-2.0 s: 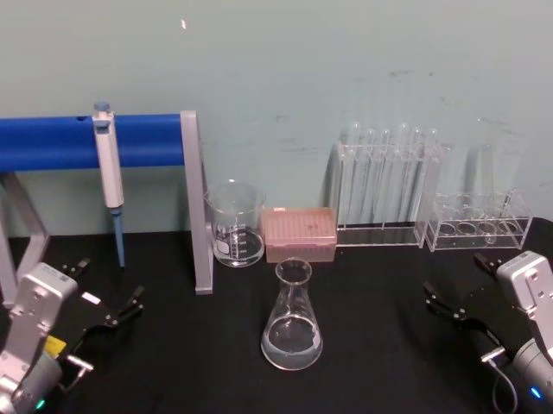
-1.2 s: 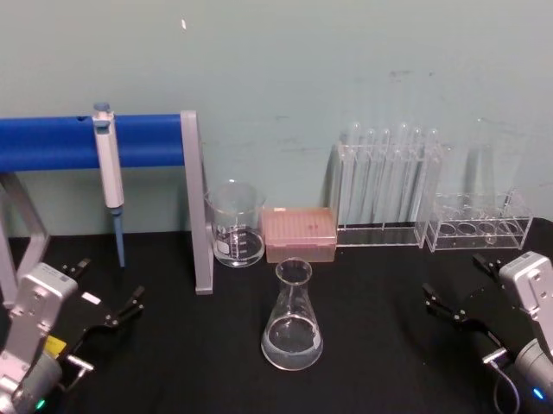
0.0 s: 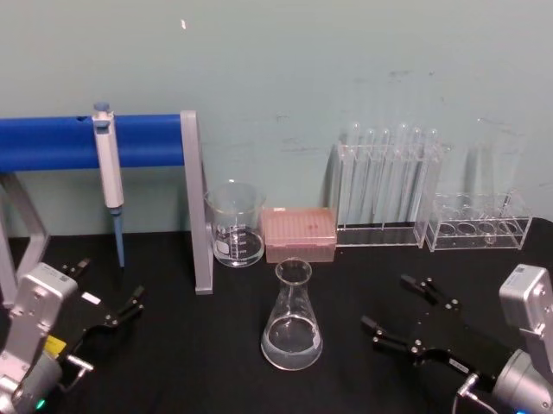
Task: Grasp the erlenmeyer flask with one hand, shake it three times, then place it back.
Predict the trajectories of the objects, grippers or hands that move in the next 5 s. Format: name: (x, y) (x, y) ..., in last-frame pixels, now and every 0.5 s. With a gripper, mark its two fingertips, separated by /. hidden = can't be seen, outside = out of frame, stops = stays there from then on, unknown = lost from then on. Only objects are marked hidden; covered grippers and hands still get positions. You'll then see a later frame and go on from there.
robot's right gripper: (369, 325)/(407, 285) (342, 328)/(376, 286) (330, 324)/(361, 283) (316, 319)/(346, 278) (303, 316)/(331, 275) (291, 311)/(318, 270) (282, 309)/(308, 268) (278, 305)/(304, 265) stops

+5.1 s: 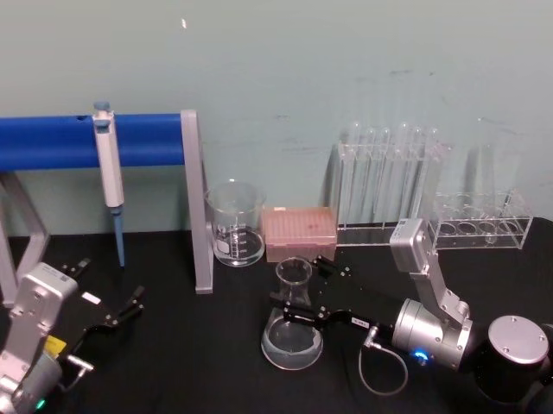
glass erlenmeyer flask: (292, 317) (292, 317) (293, 316) (296, 312) (301, 301) (306, 291) (301, 297) (289, 313) (277, 329) (290, 315) (334, 285)
robot's right gripper: (277, 300)/(301, 265) (283, 291)/(295, 273) (283, 291)/(295, 273) (287, 285)/(300, 266) (297, 261)/(311, 244) (301, 259)/(316, 242) (302, 260)/(317, 242) (281, 284)/(295, 263) (271, 304)/(284, 281) (284, 289)/(300, 268) (330, 257)/(350, 242)

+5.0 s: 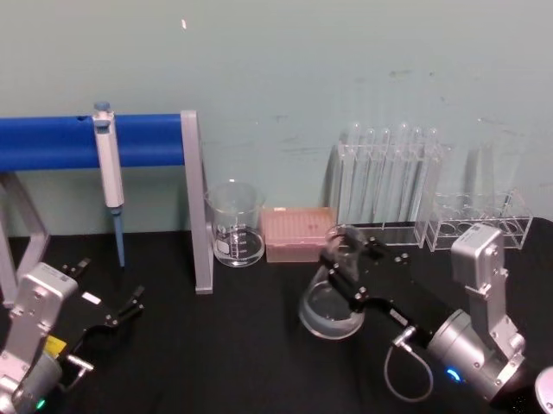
glass erlenmeyer flask: (334, 285) (357, 281) (370, 279) (335, 295) (306, 310) (299, 315) (302, 312) (348, 280) (382, 263) (387, 265) (349, 285)
robot's right gripper: (330, 257)/(350, 242) (369, 245)/(392, 234) (369, 248)/(391, 236) (328, 266)/(348, 250) (289, 293)/(305, 272) (278, 305)/(294, 282) (293, 285)/(309, 264) (344, 245)/(365, 231) (392, 229)/(415, 219) (391, 232)/(413, 222) (343, 255)/(363, 240)

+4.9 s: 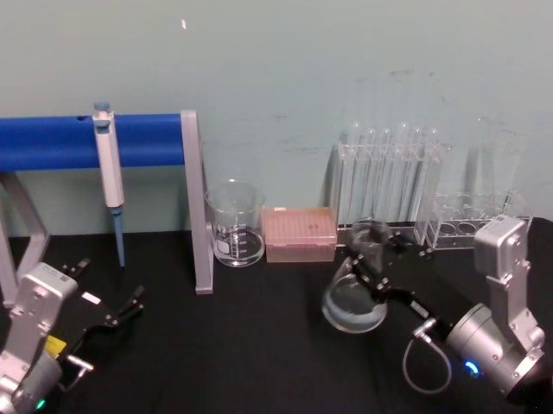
glass erlenmeyer flask: (358, 279) (312, 305) (302, 314) (306, 308) (304, 304) (303, 300) (298, 304) (295, 309) (295, 313) (294, 318) (294, 321)
robot's right gripper: (355, 249)/(376, 235) (308, 276)/(326, 258) (297, 288)/(313, 267) (302, 279)/(318, 260) (301, 272)/(317, 253) (297, 271)/(312, 253) (290, 276)/(304, 258) (286, 282)/(300, 264) (285, 286)/(298, 268) (283, 291)/(297, 273) (282, 295)/(296, 277)

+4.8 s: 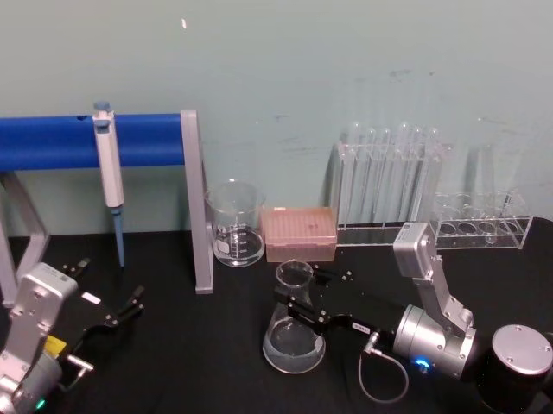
robot's right gripper: (283, 294)/(296, 275) (282, 296)/(296, 278) (282, 297)/(296, 278) (282, 297)/(296, 279) (283, 297)/(296, 279) (278, 306)/(299, 276) (275, 310)/(304, 270) (275, 309)/(304, 270) (278, 316)/(307, 275) (297, 320)/(328, 281) (328, 328)/(360, 290)

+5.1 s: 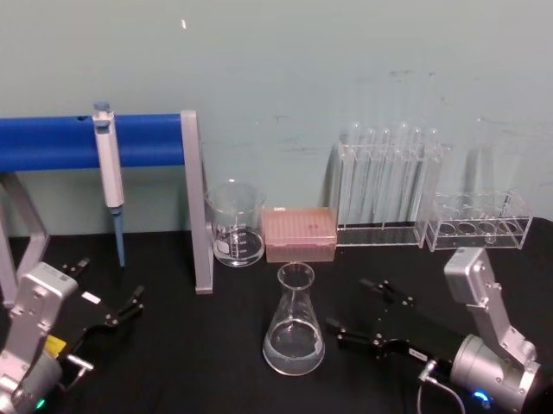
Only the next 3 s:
robot's right gripper: (335, 326)/(368, 289) (354, 294)/(395, 265) (370, 262)/(416, 243) (380, 263)/(428, 250) (379, 274)/(427, 260) stops

